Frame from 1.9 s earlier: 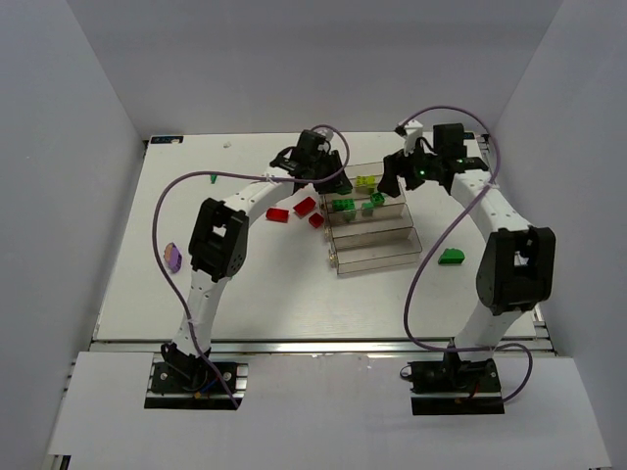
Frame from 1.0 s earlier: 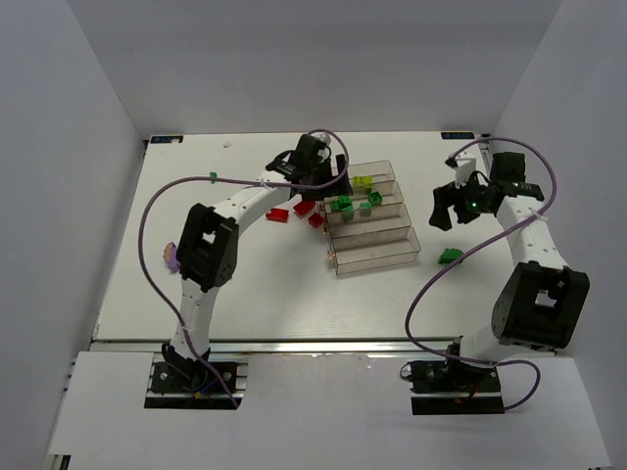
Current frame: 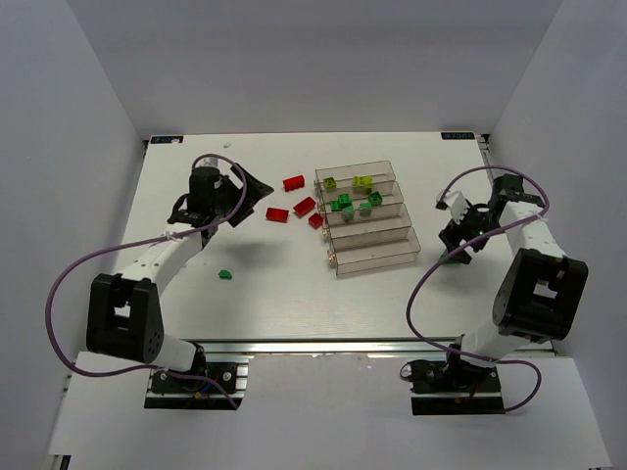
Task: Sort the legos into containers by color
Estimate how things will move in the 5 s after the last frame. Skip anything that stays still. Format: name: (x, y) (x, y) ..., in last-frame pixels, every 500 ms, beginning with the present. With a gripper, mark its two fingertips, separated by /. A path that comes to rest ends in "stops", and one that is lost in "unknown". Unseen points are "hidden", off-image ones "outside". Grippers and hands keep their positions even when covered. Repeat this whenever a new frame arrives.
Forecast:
chunky green lego brick: (452, 256) (452, 256) (452, 258) (426, 214) (380, 203) (352, 204) (339, 205) (340, 207) (342, 222) (338, 233) (337, 235)
flat green lego piece: (451, 260) (450, 261) (450, 263) (423, 218) (376, 208) (348, 208) (334, 208) (335, 210) (338, 227) (334, 236) (333, 238)
robot's left gripper: (252, 209)/(271, 190) (254, 204)/(268, 183) (271, 206)/(282, 185) (311, 205)/(322, 188) (324, 202)/(336, 189) (327, 205)/(340, 196) (333, 203)/(340, 199) (338, 205)/(343, 202) (332, 219)/(338, 219) (327, 227)/(332, 231) (328, 226)/(332, 233)
robot's right gripper: (449, 259)/(463, 237) (449, 269)/(453, 247) (451, 267)/(452, 257) (425, 217)/(428, 205) (349, 209)/(353, 198) (336, 210)/(340, 199) (336, 211)/(341, 200) (331, 219)/(341, 196) (355, 224)/(357, 198) (344, 245)/(338, 224) (333, 241)/(328, 225)

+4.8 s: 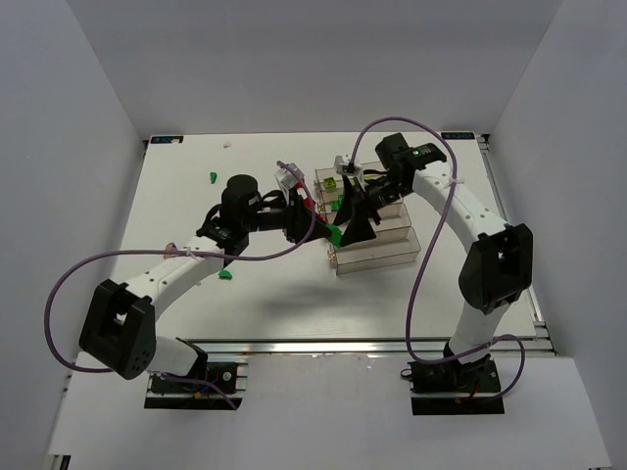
chunky green lego brick: (336, 234) (338, 236) (340, 233) (348, 221) (360, 208) (370, 202) (366, 204) stops
flat green lego piece: (332, 237) (334, 239) (336, 237) (334, 244) (329, 246) (326, 224) (333, 204) (344, 192) (351, 191) (351, 197) (351, 201)
robot's left gripper: (328, 225)/(332, 232) (329, 225)/(333, 232) (330, 225)/(333, 233) (327, 230)/(331, 238) (323, 233)/(328, 240) (314, 212)/(322, 216) (325, 195)/(333, 196) (335, 184)/(344, 184) (348, 182)/(356, 182) (343, 183)/(366, 181) (256, 180)/(282, 170)
robot's right gripper: (338, 244)/(333, 225) (331, 237)/(328, 229) (336, 235)/(332, 227) (344, 224)/(341, 216) (357, 212)/(360, 204) (363, 188)/(370, 181) (363, 195)/(376, 180) (398, 169)/(404, 162) (388, 193)/(391, 189) (387, 194)/(392, 187) (357, 252)/(352, 230)

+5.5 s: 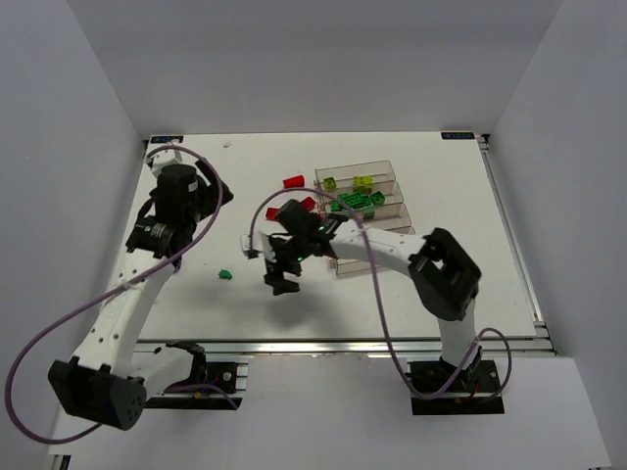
small green lego: (225, 274) (225, 274) hidden hidden hidden (379, 197) (375, 198) (370, 199) stops
robot's left gripper: (194, 204)/(224, 186) (155, 225)/(186, 202) (152, 231)/(184, 209) (168, 222)/(180, 214) (194, 208)/(195, 208) (226, 206)/(231, 202) (224, 216)/(243, 202) (213, 203)/(235, 187) (210, 187)/(233, 179) (206, 173)/(227, 171) (208, 179)/(219, 178)
robot's right gripper: (274, 292)/(271, 265) (232, 286)/(240, 262) (220, 279)/(227, 261) (231, 280)/(232, 274) (285, 230)/(286, 224) (368, 193)/(372, 189) (373, 195)/(382, 188) (370, 197)/(386, 181) (367, 186)/(378, 168) (369, 187)/(379, 172) (372, 185)/(382, 171)

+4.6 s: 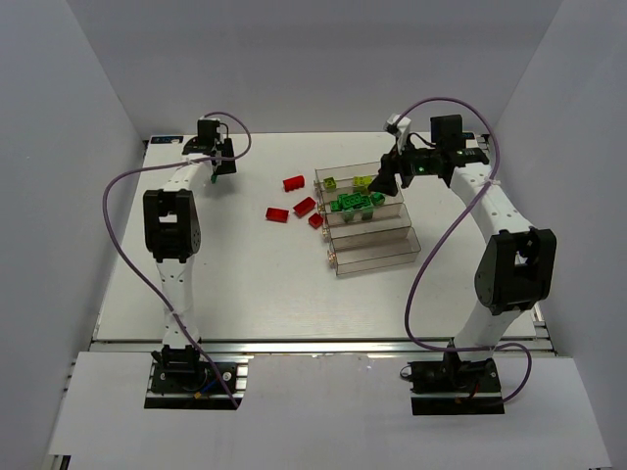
small narrow green lego: (214, 177) (214, 177) hidden (318, 178) (335, 185) (336, 197) (336, 204) stops
robot's left gripper: (206, 173)/(227, 171) (209, 179)/(218, 178) (216, 180)/(219, 179) (272, 163)/(275, 163) (336, 190)/(338, 190) (333, 194)/(342, 195) (326, 191)/(334, 191) (233, 212)/(257, 201) (160, 256)/(185, 237) (157, 258)/(187, 249) (169, 260)/(194, 258)
robot's right gripper: (369, 187)/(379, 172) (372, 185)/(382, 171) (372, 188)/(380, 177) (374, 188)/(374, 188) (376, 189)/(376, 189) (376, 192)/(377, 190) (374, 201)/(378, 191) (352, 217)/(355, 200) (343, 218)/(346, 203) stops

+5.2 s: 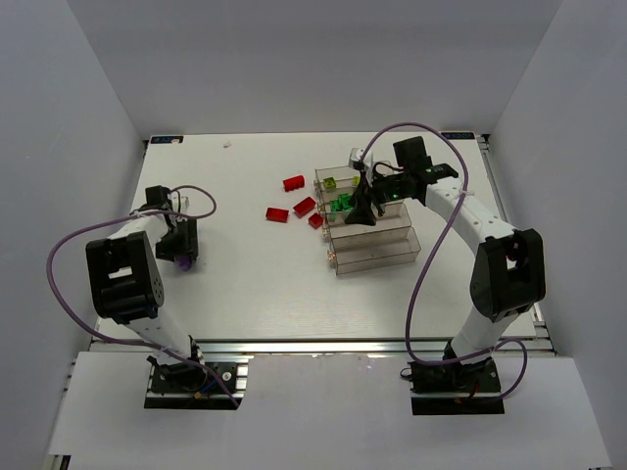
purple lego brick: (184, 260) (215, 238) (269, 207) (300, 197) (307, 198) hidden hidden (332, 187) (332, 181) (328, 169) (331, 175)
purple lego with orange print: (180, 258) (210, 235) (264, 205) (295, 196) (301, 197) hidden hidden (325, 189) (324, 183) (320, 171) (322, 175)
robot's left gripper: (174, 259)/(195, 257) (207, 235)/(220, 228) (277, 204)/(285, 193) (297, 199)/(304, 187) (301, 195)/(308, 183) (301, 192)/(308, 180) (298, 194)/(313, 175) (293, 178)/(308, 166) (307, 191)/(307, 181) (323, 182)/(324, 179) (326, 185)/(332, 183)
robot's right gripper: (345, 221)/(348, 204) (339, 224)/(341, 213) (306, 215)/(319, 207) (299, 198)/(316, 192) (300, 194)/(315, 189) (300, 194)/(308, 191) (324, 192)/(331, 189) (333, 200)/(339, 196) (333, 191)/(337, 189) (329, 178)/(331, 178) (333, 180)/(334, 179)

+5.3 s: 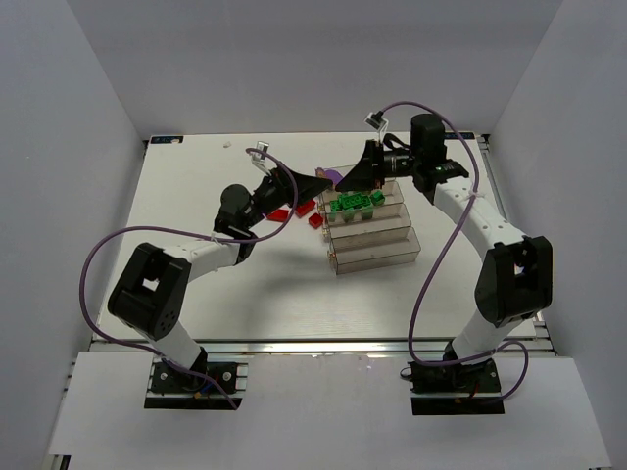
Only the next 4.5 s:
purple lego brick: (333, 177) (335, 177) (349, 167) (375, 181) (386, 214) (388, 214) (388, 224) stops
purple lego with orange print: (323, 177) (326, 179) (328, 185) (327, 198) (332, 209) (343, 214) (350, 217) (362, 225) (366, 228) (366, 228)
robot's left gripper: (326, 182)/(331, 180) (327, 176)/(328, 175) (325, 182)/(325, 181) (327, 188)/(331, 186) (330, 203)/(338, 204) (341, 210)/(350, 212) (350, 207)/(359, 209) (353, 207)/(374, 212) (336, 189)/(362, 193) (266, 199)/(291, 182)
robot's right gripper: (334, 187)/(335, 186) (334, 188)/(335, 188) (359, 162)/(359, 162) (374, 189)/(379, 184) (392, 227)/(396, 218) (395, 219)/(398, 210) (392, 221)/(397, 207) (399, 194)/(406, 185) (396, 192)/(416, 171) (395, 188)/(398, 184)

